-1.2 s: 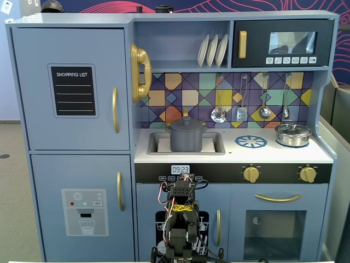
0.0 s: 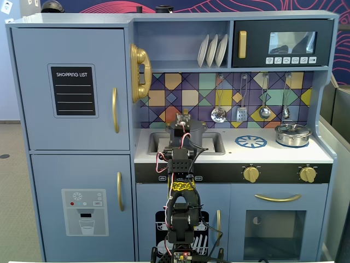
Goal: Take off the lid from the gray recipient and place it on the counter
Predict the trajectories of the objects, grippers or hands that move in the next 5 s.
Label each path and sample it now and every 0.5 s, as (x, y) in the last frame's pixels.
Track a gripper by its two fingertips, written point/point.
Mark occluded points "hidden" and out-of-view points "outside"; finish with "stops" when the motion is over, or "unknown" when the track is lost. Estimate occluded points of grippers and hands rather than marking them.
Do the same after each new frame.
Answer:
gray pot lid: (186, 124) (186, 124) (186, 124) (186, 124) (186, 122) (198, 122) (228, 129) (237, 136) (241, 144) (244, 150) (244, 150)
black robot gripper: (181, 130)/(186, 130) (176, 122)/(188, 122) (177, 119)/(190, 119) (181, 119)/(190, 119) (183, 117)/(190, 117) (194, 116)/(201, 117) (225, 122)/(232, 124) (234, 129)/(241, 131) (238, 137)/(245, 139) (240, 143)/(249, 145) (231, 135)/(241, 140)

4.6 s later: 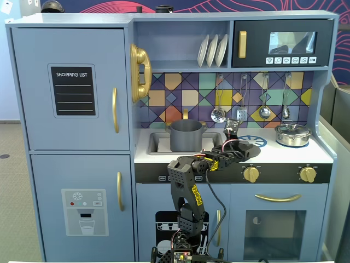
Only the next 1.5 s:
black robot gripper: (239, 142)/(250, 146) (229, 133)/(239, 138) (195, 148)/(201, 150) (181, 180)/(185, 181)

